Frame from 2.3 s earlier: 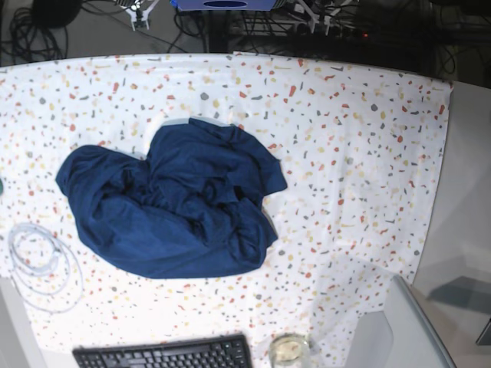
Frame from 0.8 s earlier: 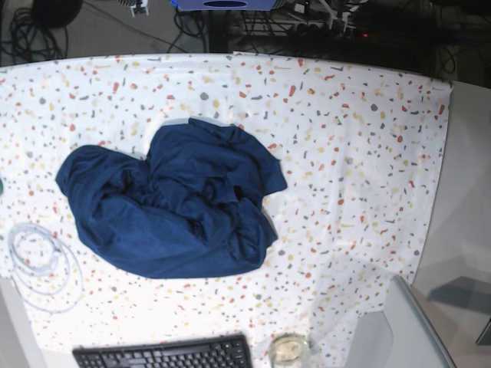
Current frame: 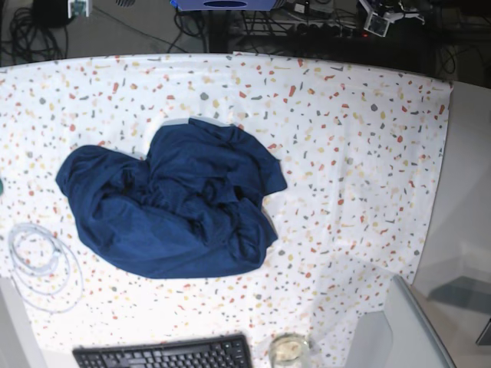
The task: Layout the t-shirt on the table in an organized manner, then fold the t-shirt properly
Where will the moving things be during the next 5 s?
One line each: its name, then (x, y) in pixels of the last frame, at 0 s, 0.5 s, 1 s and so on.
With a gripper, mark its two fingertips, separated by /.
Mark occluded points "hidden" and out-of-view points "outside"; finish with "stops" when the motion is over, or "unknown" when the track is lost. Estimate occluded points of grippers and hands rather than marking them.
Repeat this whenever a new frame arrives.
navy blue t-shirt: (175, 205) (175, 205) (175, 205) (175, 205) (176, 204) (182, 191) (189, 173) stops
robot's left gripper: (360, 33)/(360, 33) (372, 97)/(372, 97) (383, 96)/(364, 96) (384, 98)/(365, 99) (382, 109)/(363, 109) (385, 126)/(366, 127) (377, 127)/(376, 127) (379, 115)/(379, 115) (394, 109)/(393, 109) (390, 107)/(390, 107) (389, 107)/(389, 107)
robot's right gripper: (92, 4)/(92, 4) (156, 131)/(138, 133) (219, 174)/(175, 187) (216, 176)/(186, 187) (207, 162)/(207, 162) (230, 107)/(230, 107) (210, 125)/(197, 130) (155, 188)/(110, 195) (144, 156)/(106, 180) (136, 173)/(110, 191) (131, 202)/(129, 204)

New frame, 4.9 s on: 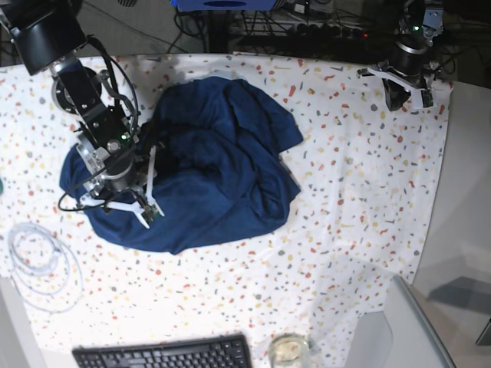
navy blue t-shirt: (189, 173) (190, 175) (190, 184) (188, 193) stops
robot's left gripper: (389, 108)/(389, 108) (390, 107)/(389, 107) (391, 109)/(390, 109) (389, 117)/(389, 117) (413, 119)/(413, 119) (428, 121)/(428, 121) (428, 106)/(428, 106) (427, 108)/(427, 108) (428, 108)/(427, 108) (426, 109)/(426, 109) (380, 161)/(379, 161)
robot's right gripper: (137, 196)/(121, 207) (132, 234)/(132, 234) (126, 317)/(126, 317) (141, 341)/(131, 346) (191, 222)/(145, 238) (279, 101)/(243, 130) (280, 129)/(261, 145) (279, 126)/(277, 127) (279, 123)/(257, 143) (271, 119)/(271, 119) (265, 119)/(264, 119)

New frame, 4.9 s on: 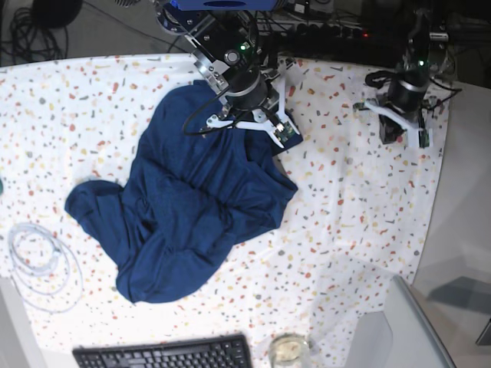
robot's left gripper: (383, 144)/(382, 144) (364, 198)/(329, 203) (292, 208)/(259, 203) (285, 205)/(283, 204) (285, 283)/(283, 282) (260, 274)/(258, 273) (257, 263)/(255, 263) (258, 268)/(256, 268) (260, 269)/(258, 268) (260, 269)/(259, 268) (268, 263)/(266, 262)
robot's right gripper: (266, 118)/(265, 119) (263, 120)/(263, 120) (262, 120)/(261, 120) (257, 121)/(257, 121) (175, 203)/(174, 203) (162, 197)/(162, 197) (247, 149)/(228, 173) (259, 146)/(243, 170) (251, 166)/(234, 189) (250, 181)/(245, 186) (219, 170)/(218, 171)

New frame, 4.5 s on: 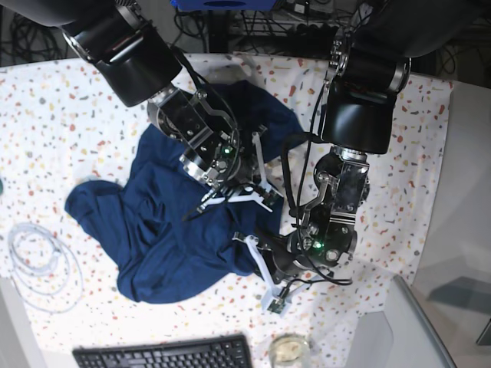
navy blue t-shirt: (189, 199) (186, 199) (183, 199) (175, 222) (165, 250) (202, 249) (219, 230) (222, 228) stops
robot's left gripper: (260, 269)/(259, 268) (268, 263)/(266, 262) (219, 282)/(218, 281) outside outside (342, 265)/(340, 264) (363, 224)/(362, 223) (395, 242)/(351, 230) (303, 198)/(303, 198) (325, 165)/(325, 165) (330, 248)/(329, 248)
robot's right gripper: (250, 181)/(245, 186) (219, 170)/(218, 171) (133, 244)/(132, 245) outside (82, 350)/(81, 351) (263, 184)/(262, 185) (289, 162)/(277, 179) (174, 201)/(137, 215) (131, 175)/(96, 181) (141, 170)/(106, 176) (179, 181)/(159, 188)

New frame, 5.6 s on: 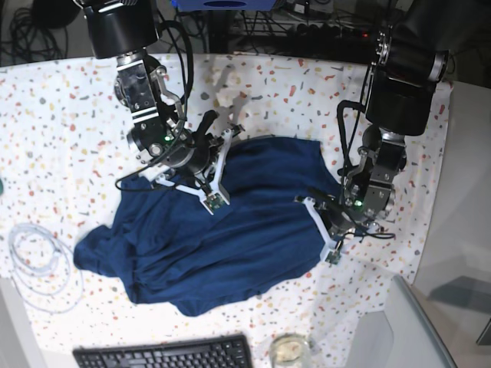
navy blue t-shirt: (222, 228) (231, 216) (211, 205) (198, 202) (200, 198) (207, 184) (204, 177) (204, 173) (205, 171) (205, 169) (195, 174)
robot's left gripper: (322, 230)/(322, 230) (344, 179)/(344, 179) (225, 132)/(225, 132) (261, 224)/(261, 224) (258, 229)/(258, 229) (281, 167)/(280, 166) (294, 222)/(294, 222) (309, 214)/(309, 214) (307, 155)/(307, 155) (303, 231)/(302, 231) (286, 224)/(286, 224)
robot's right gripper: (221, 177)/(219, 178) (146, 170)/(144, 171) (103, 186)/(101, 187) (107, 175)/(105, 176) (152, 147)/(150, 148) (96, 182)/(96, 182) (141, 181)/(141, 181) (136, 186)/(136, 186) (108, 234)/(108, 234) (113, 196)/(112, 196) (119, 170)/(118, 170)

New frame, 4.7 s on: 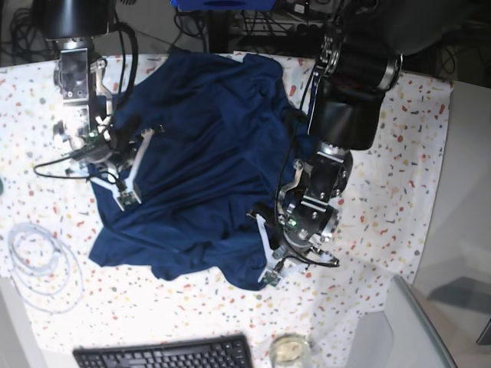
navy blue t-shirt: (206, 169) (189, 178) (176, 183) stops
robot's left gripper: (282, 248)/(282, 248) (311, 201)/(311, 201) (365, 197)/(365, 197) (409, 144)/(409, 143) (416, 148)/(416, 148) (394, 130)/(394, 130) (395, 131)/(395, 131) (407, 139)/(406, 139) (426, 134)/(426, 134) (425, 124)/(425, 124) (424, 132)/(424, 132)
robot's right gripper: (132, 168)/(132, 169) (95, 196)/(95, 196) (60, 250)/(60, 250) (76, 219)/(75, 219) (79, 208)/(79, 208) (90, 191)/(90, 191) (89, 183)/(89, 183) (65, 168)/(65, 168) (46, 180)/(24, 164) (80, 158)/(51, 143) (82, 124)/(60, 113)

